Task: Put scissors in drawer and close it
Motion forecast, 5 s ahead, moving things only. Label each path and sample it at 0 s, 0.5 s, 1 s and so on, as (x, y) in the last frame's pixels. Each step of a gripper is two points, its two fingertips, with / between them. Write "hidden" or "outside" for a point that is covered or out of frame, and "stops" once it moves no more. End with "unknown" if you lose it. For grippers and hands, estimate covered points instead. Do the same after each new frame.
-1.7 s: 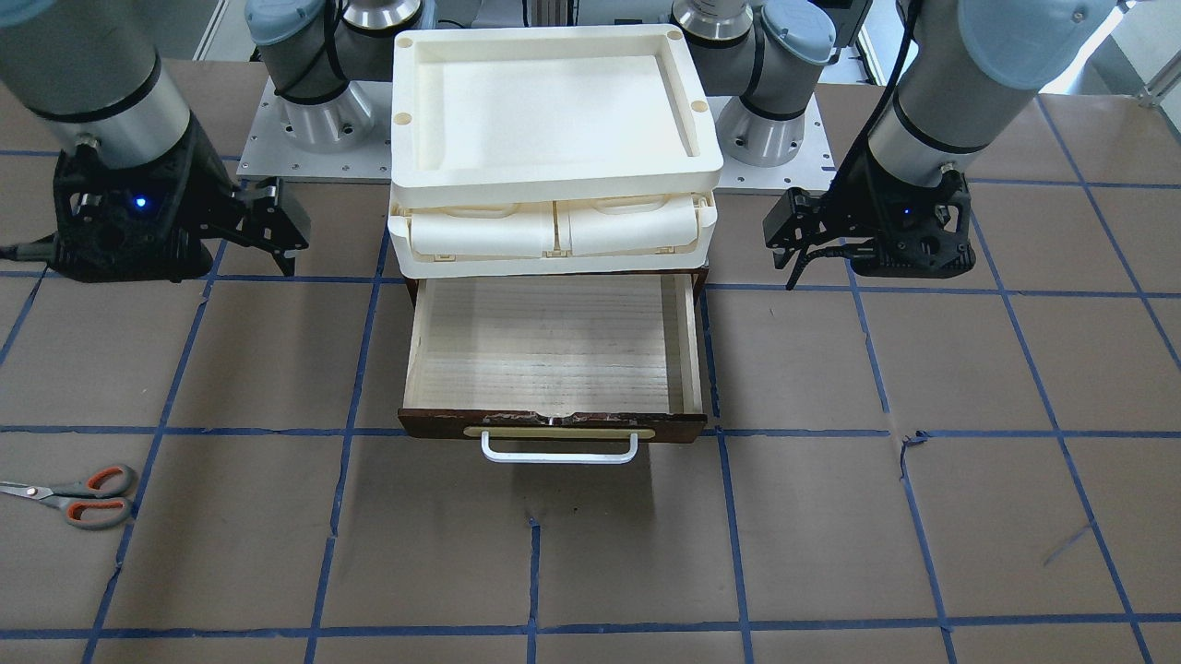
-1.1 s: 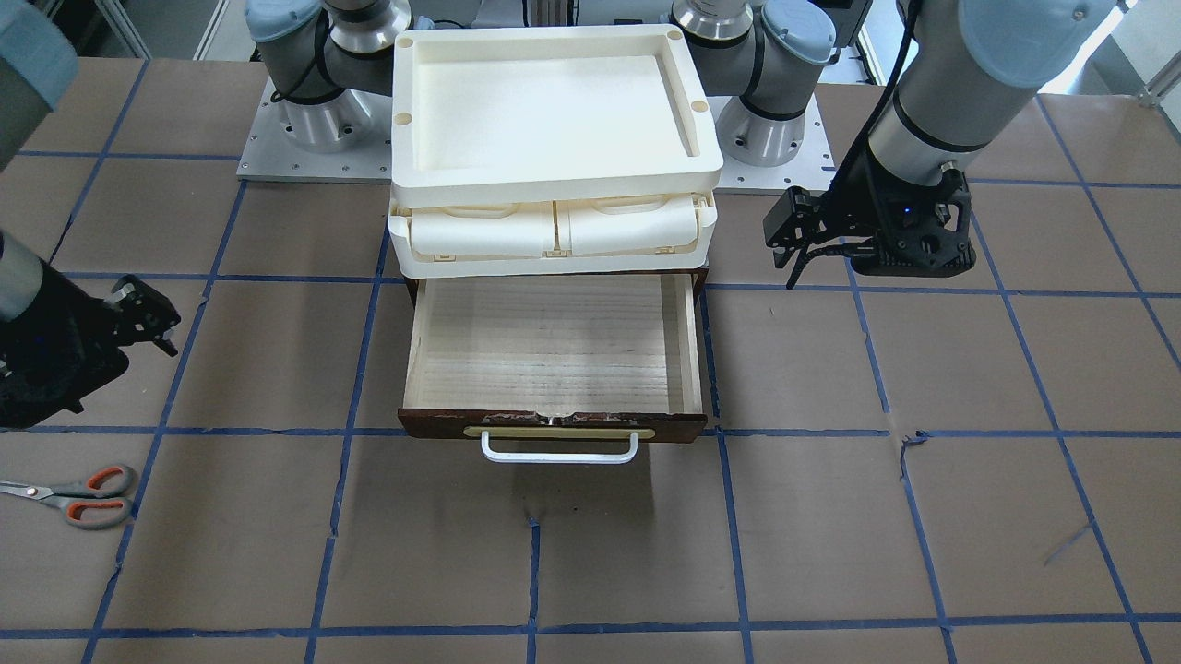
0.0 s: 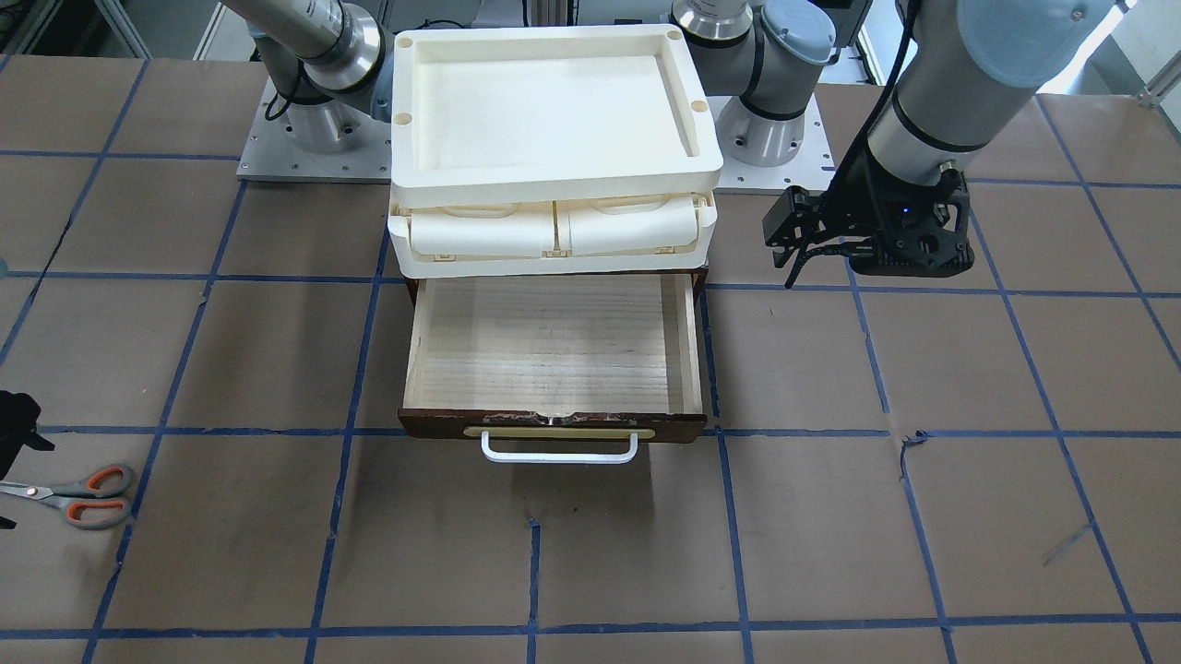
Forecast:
orange and grey scissors: (61, 496) (61, 496) (61, 496) (63, 493) (59, 486) (60, 475) (222, 433) (385, 391) (509, 363) (564, 356) (567, 362)
robot's right gripper: (48, 455)/(10, 526) (61, 469)/(29, 538) (67, 461)/(36, 525) (68, 474)/(50, 512) (62, 485)/(51, 506) (42, 474)/(26, 496) (145, 433)/(130, 458) (359, 390)/(351, 413) (504, 350)/(498, 371) (561, 346)/(556, 366) (563, 352)/(558, 372)

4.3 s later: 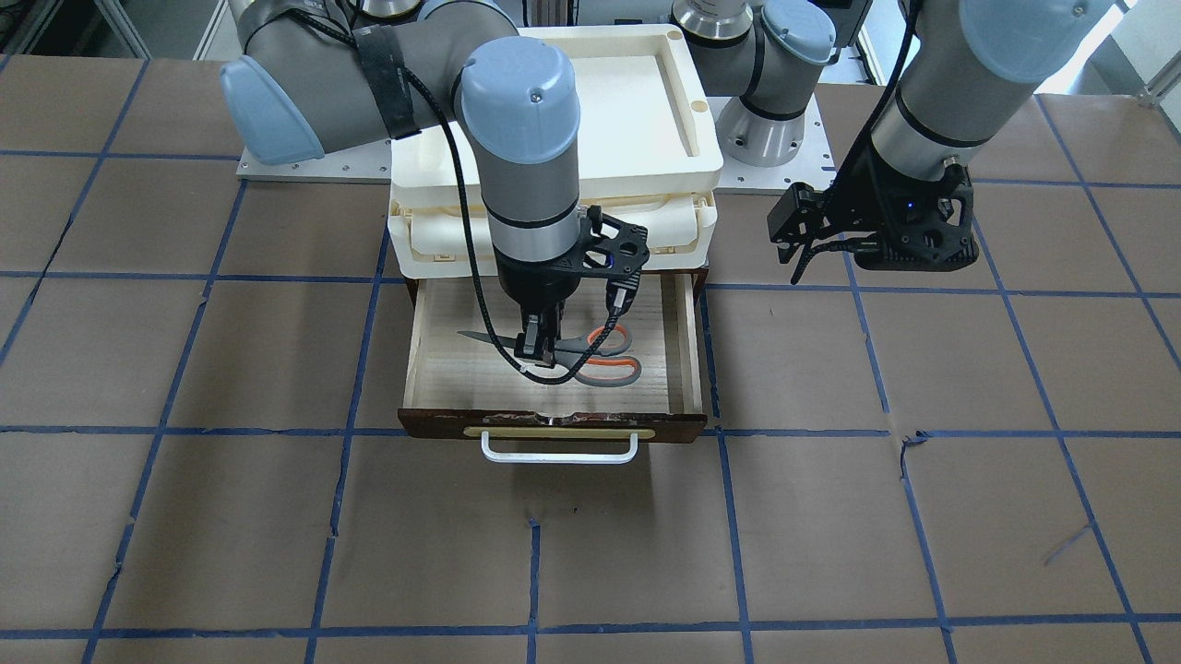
robot's left gripper: (865, 257)/(784, 257) (865, 257)/(784, 256) (864, 257)/(783, 256) (864, 257)/(783, 256) (865, 257)/(784, 256) (863, 257)/(782, 256) (862, 257)/(782, 256) (862, 257)/(781, 256) (864, 258)/(784, 257) (887, 283)/(806, 281) (852, 382)/(775, 375)
robot's right gripper: (551, 344)/(545, 364) (563, 350)/(559, 370) (563, 355)/(558, 375) (566, 361)/(563, 381) (562, 365)/(559, 385) (562, 365)/(560, 385) (562, 364)/(559, 384) (564, 359)/(560, 387) (547, 345)/(532, 403) (400, 298)/(335, 354) (306, 233)/(203, 254)

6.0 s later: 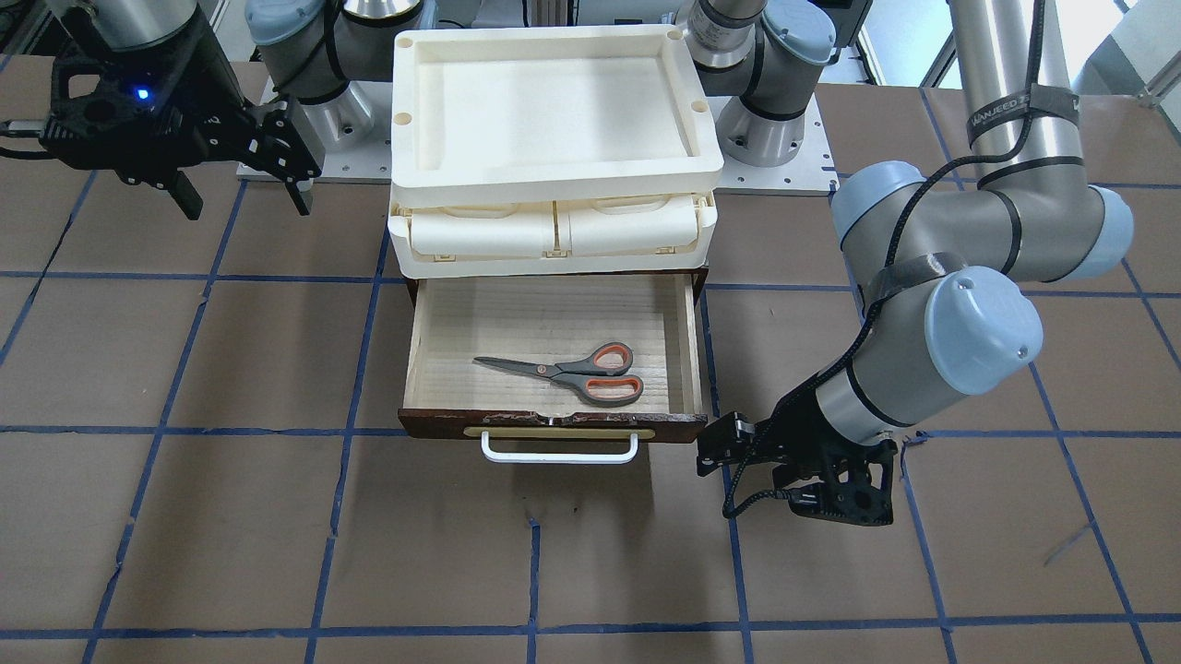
orange and grey scissors: (570, 374) (571, 373) (572, 373) (575, 356) (577, 340) (577, 320) (576, 304) hidden hidden hidden hidden
wooden drawer with white handle: (554, 358) (555, 357) (555, 356) (559, 344) (562, 332) (563, 313) (562, 294) (560, 278) (558, 267) stops
robot's left gripper: (773, 478)/(703, 467) (753, 466)/(685, 456) (746, 438)/(680, 431) (741, 415)/(676, 411) (736, 385)/(673, 385) (731, 361)/(669, 364) (725, 336)/(665, 340) (722, 310)/(663, 315) (721, 298)/(662, 304) (720, 286)/(661, 293) (721, 283)/(661, 289)
robot's right gripper: (304, 213)/(204, 217) (299, 196)/(197, 203) (288, 183)/(186, 188) (282, 189)/(178, 193) (281, 199)/(176, 205) (280, 203)/(174, 209) (282, 205)/(177, 211) (284, 211)/(180, 217) (284, 211)/(181, 218) (275, 216)/(170, 219) (289, 199)/(187, 200)

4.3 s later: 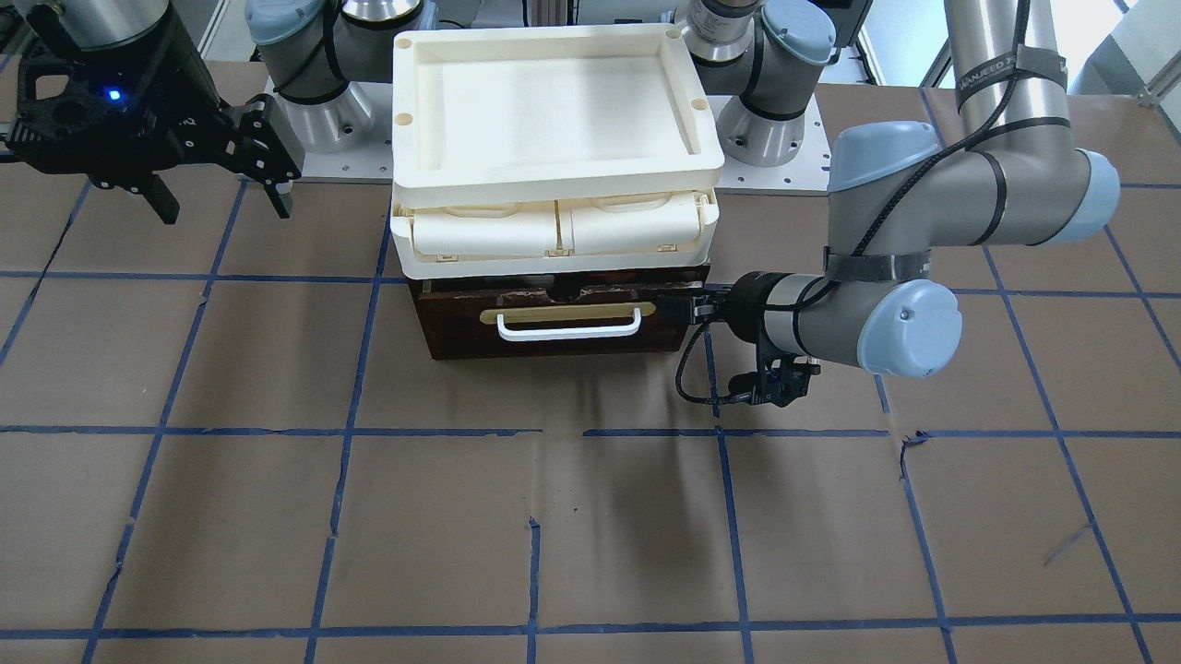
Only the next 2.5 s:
robot's left gripper: (721, 293)/(661, 299) (720, 279)/(660, 286) (737, 328)/(675, 333) (814, 342)/(741, 346) (857, 292)/(778, 295) (862, 281)/(783, 285)
robot's right gripper: (283, 214)/(180, 220) (279, 206)/(174, 208) (293, 201)/(189, 202) (309, 207)/(205, 204) (307, 213)/(203, 208) (302, 216)/(197, 211)

